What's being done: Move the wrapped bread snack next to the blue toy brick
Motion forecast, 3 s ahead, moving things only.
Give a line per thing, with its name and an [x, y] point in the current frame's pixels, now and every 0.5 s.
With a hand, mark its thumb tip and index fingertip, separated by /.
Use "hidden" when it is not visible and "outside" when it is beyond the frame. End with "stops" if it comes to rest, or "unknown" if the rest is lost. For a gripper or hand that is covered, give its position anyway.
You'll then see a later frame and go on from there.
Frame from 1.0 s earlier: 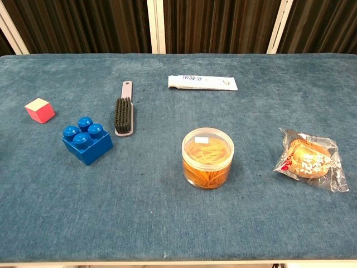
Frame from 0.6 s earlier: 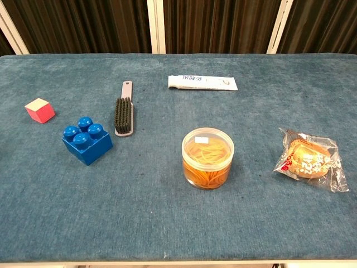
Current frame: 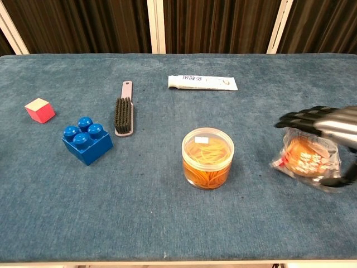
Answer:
wrapped bread snack: [308, 159] [298, 139] [241, 104] [147, 137] [125, 162] stops
five-fingered robot hand: [322, 182]/[277, 126] [292, 155]/[276, 123] [238, 126]/[219, 83] [141, 156]/[123, 119] [136, 173]/[96, 119] [166, 132]/[114, 61] outside

